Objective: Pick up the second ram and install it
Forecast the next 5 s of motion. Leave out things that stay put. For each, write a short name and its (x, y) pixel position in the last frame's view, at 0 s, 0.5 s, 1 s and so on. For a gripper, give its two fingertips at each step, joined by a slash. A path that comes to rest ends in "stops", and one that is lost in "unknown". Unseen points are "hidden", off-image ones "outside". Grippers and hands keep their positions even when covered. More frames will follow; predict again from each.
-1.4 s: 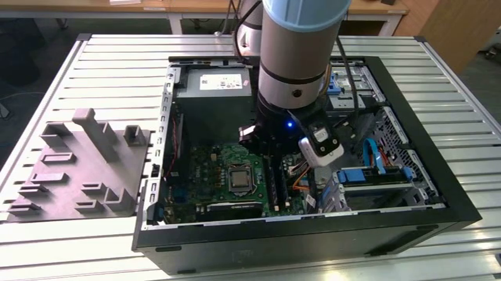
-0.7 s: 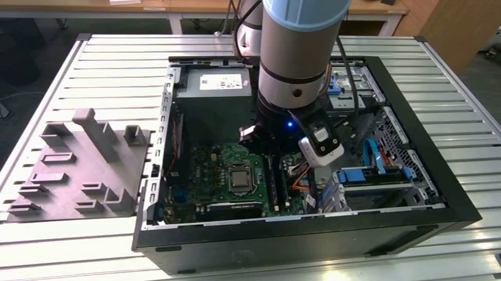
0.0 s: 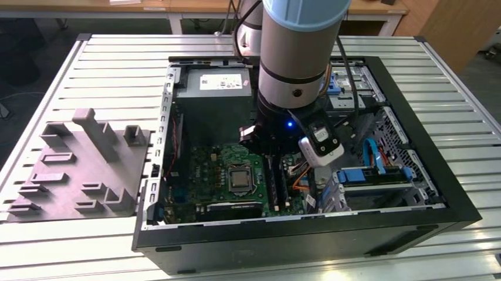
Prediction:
gripper: (277, 166)/(277, 166) (277, 166)/(277, 166) (277, 166)/(277, 166) (276, 163)/(276, 163) (275, 159)/(275, 159) (275, 155)/(275, 155) (274, 153)/(274, 153) stops

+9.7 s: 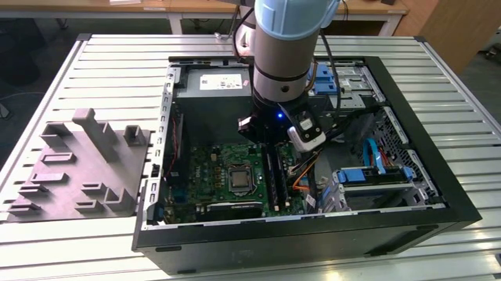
gripper: (271, 154)/(271, 154) (272, 153)/(272, 153) (272, 150)/(272, 150) (273, 148)/(272, 148) (273, 149)/(273, 149) (273, 153)/(273, 153) (274, 159)/(274, 159) (276, 165)/(275, 165) (277, 172)/(277, 172) (278, 178)/(278, 178) (278, 180)/(278, 180)

